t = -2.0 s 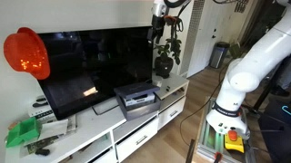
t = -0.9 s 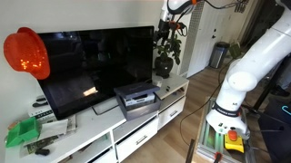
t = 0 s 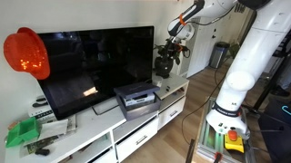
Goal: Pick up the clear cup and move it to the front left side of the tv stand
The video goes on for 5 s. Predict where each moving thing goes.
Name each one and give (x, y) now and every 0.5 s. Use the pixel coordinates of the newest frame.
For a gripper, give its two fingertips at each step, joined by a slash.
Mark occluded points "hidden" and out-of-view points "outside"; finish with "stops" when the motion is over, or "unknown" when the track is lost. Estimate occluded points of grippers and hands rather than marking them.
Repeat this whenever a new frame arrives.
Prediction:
gripper: (168, 60)/(161, 60) (168, 62)/(161, 62) (169, 65)/(162, 65) (167, 69)/(161, 69) (165, 71)/(158, 70) (163, 74)/(157, 74) (165, 76)/(159, 76) (164, 77)/(158, 77) (161, 79)/(158, 79) (160, 80)/(160, 80) (161, 76)/(160, 76)

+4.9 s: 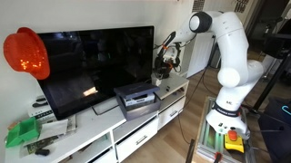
clear plastic cup: (156, 78) (156, 72) (151, 66) (149, 66) (136, 72) (115, 79) (106, 84) (101, 88) (91, 100) (81, 112) (82, 117)
gripper: (161, 77)/(160, 77) (160, 67)/(160, 67) (153, 60)/(153, 60) (153, 60)/(152, 60) (139, 64)/(139, 65) (114, 71)/(114, 71) (108, 74)/(108, 75) (102, 79)/(102, 79) (87, 94)/(87, 95) (85, 103)/(85, 103) (89, 107)/(89, 108)

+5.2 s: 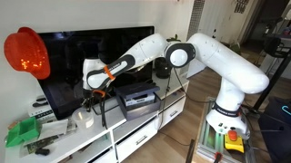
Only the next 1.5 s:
gripper: (89, 110)/(89, 111) (89, 114)/(88, 114) (88, 112)/(84, 114) (90, 102)/(81, 108)

